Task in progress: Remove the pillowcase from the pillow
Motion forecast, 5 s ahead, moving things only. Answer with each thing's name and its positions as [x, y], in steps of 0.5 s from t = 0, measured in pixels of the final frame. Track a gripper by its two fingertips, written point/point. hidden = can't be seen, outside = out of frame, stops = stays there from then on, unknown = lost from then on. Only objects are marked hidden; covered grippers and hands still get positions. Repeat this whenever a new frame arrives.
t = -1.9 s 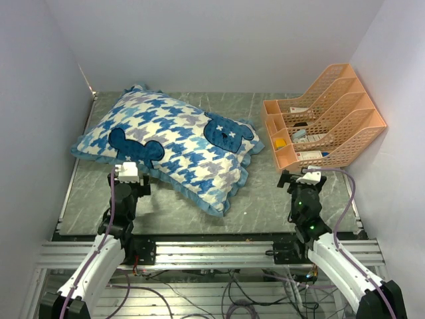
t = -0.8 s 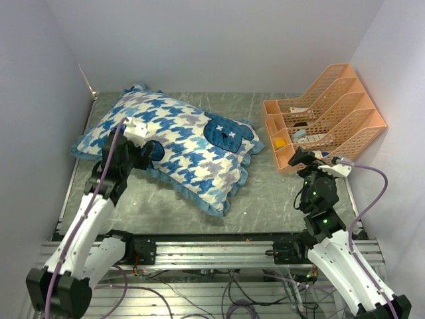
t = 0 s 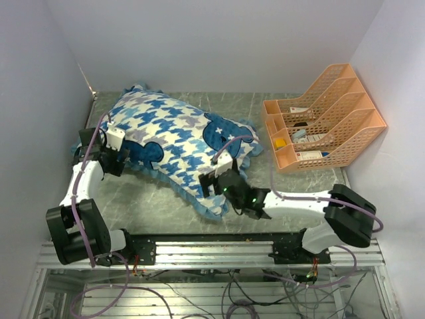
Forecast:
pillow in blue and white pillowcase: [171, 148] [171, 146] [171, 146] [171, 144] [172, 135] [174, 136] [176, 152] [176, 161] [176, 156] [176, 141] [177, 146]
robot's left gripper: [99, 162]/[119, 169] [107, 166]/[122, 172] [104, 161]/[122, 170] [108, 159]/[121, 165] [116, 145]/[131, 160] [118, 151]/[118, 151] [102, 117]/[102, 117] [99, 113]/[99, 113] [87, 118]/[112, 127] [86, 145]/[110, 148] [101, 164]/[118, 159]
robot's right gripper: [200, 181]/[221, 170] [206, 214]/[226, 201] [201, 218]/[221, 205] [210, 197]/[211, 197] [231, 168]/[231, 168] [237, 166]/[238, 166] [236, 154]/[237, 153] [245, 132]/[246, 132] [236, 125]/[256, 125] [205, 124]/[227, 118] [195, 132]/[215, 123]

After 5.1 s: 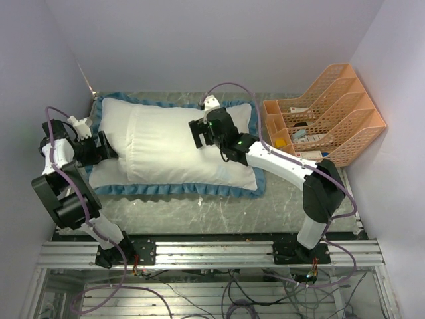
pillow in blue and white pillowcase: [177, 146] [178, 143] [132, 100] [149, 127] [148, 138] [143, 136] [143, 131] [153, 124] [158, 124] [162, 125] [167, 125]
robot's left gripper: [103, 162]/[119, 156] [118, 129]/[118, 129] [102, 54]/[102, 54] [133, 94]/[133, 94] [136, 118]/[136, 118] [132, 116]/[132, 116] [108, 92]/[134, 119] [87, 89]/[116, 105] [80, 101]/[102, 116] [106, 112]/[124, 133] [135, 127]/[146, 150]
robot's right gripper: [195, 134]/[215, 126] [196, 139]/[214, 130] [190, 102]/[210, 92] [206, 101]/[224, 83] [200, 124]/[215, 109] [190, 112]/[192, 108] [197, 110]/[198, 109] [219, 111]/[220, 111] [222, 115]/[222, 114] [226, 95]/[227, 94] [239, 69]/[240, 68]

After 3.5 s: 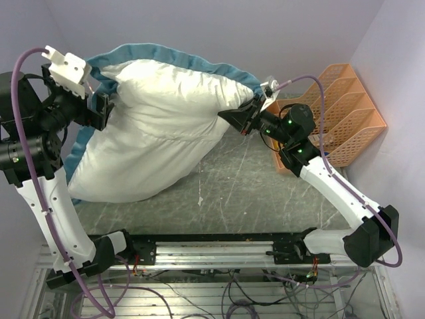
pillow in blue and white pillowcase: [154, 124] [158, 124] [163, 125] [167, 125] [171, 126] [176, 126] [180, 126] [184, 127] [189, 127] [193, 128] [197, 128]
robot's left gripper: [85, 87]/[114, 103] [82, 104]/[104, 119] [100, 108]/[119, 129] [140, 131]/[150, 155] [170, 142]/[177, 166] [182, 135]/[192, 158] [182, 132]/[194, 155] [180, 142]/[182, 143] [179, 136]/[191, 158] [180, 145]/[182, 148] [180, 135]/[180, 135]
robot's right gripper: [220, 111]/[220, 111] [222, 114]/[222, 114] [227, 93]/[228, 92] [241, 66]/[241, 66] [249, 67]/[250, 67] [253, 73]/[254, 73] [253, 77]/[254, 77] [257, 78]/[258, 78] [258, 78]/[259, 79] [257, 77]/[258, 77] [252, 63]/[273, 66]

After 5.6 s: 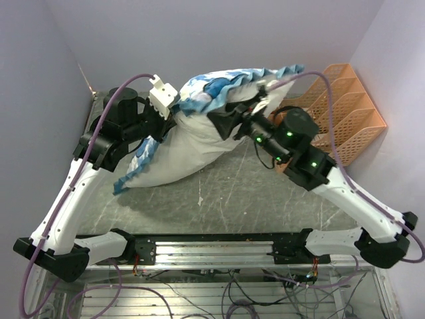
pillow in blue and white pillowcase: [203, 129] [202, 130] [202, 132] [202, 134] [202, 135] [202, 137] [201, 138] [201, 140] [201, 141] stops
robot's left gripper: [177, 121]/[177, 121] [175, 125]/[175, 125] [179, 118]/[179, 118] [181, 113]/[181, 113] [181, 116]/[181, 116] [184, 120]/[184, 120] [185, 121]/[185, 121] [184, 121]/[184, 121] [182, 127]/[182, 127] [180, 136]/[180, 136] [179, 138]/[179, 138]
robot's right gripper: [208, 113]/[222, 105] [205, 108]/[218, 102] [224, 92]/[239, 87] [198, 131]/[207, 122] [200, 122]/[209, 120] [188, 131]/[199, 129] [176, 137]/[185, 134] [181, 157]/[192, 153] [197, 153]/[205, 151] [187, 147]/[192, 147] [191, 149]/[193, 148]

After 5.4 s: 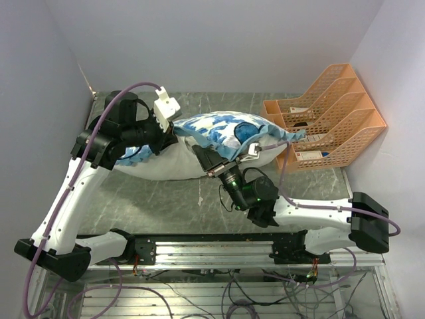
pillow in blue and white pillowcase: [201, 146] [198, 147] [195, 148] [193, 149] [190, 151] [188, 152] stops
robot's left gripper: [179, 139]/[179, 139] [177, 141]/[177, 141] [177, 143]/[177, 143] [175, 147]/[175, 147] stops
robot's right gripper: [194, 145]/[196, 145] [183, 143]/[186, 144] [183, 145]/[184, 145] [183, 145]/[184, 146] [184, 150]/[184, 150] [190, 154]/[190, 154] [185, 151]/[186, 152] [183, 150]/[183, 151] [181, 148]/[181, 149] [188, 149]/[189, 149] [186, 152]/[188, 153]

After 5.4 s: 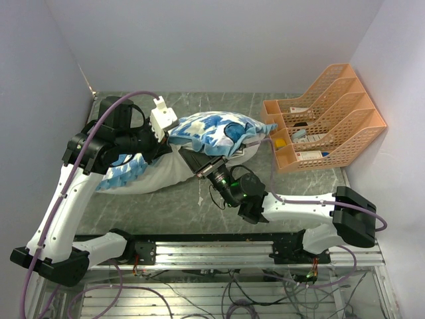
pillow in blue and white pillowcase: [186, 152] [186, 152] [186, 151] [186, 152] [186, 152] [186, 152] [186, 153] [184, 155] [181, 158] [178, 159] [175, 159]
robot's left gripper: [173, 149]/[173, 149] [174, 149]/[174, 149] [174, 149]/[174, 149] [174, 149]/[174, 149] [174, 150]/[174, 150] [170, 142]/[176, 153] [169, 135]/[178, 152] [170, 132]/[179, 149] [167, 142]/[172, 171] [174, 147]/[183, 168] [174, 139]/[186, 159]

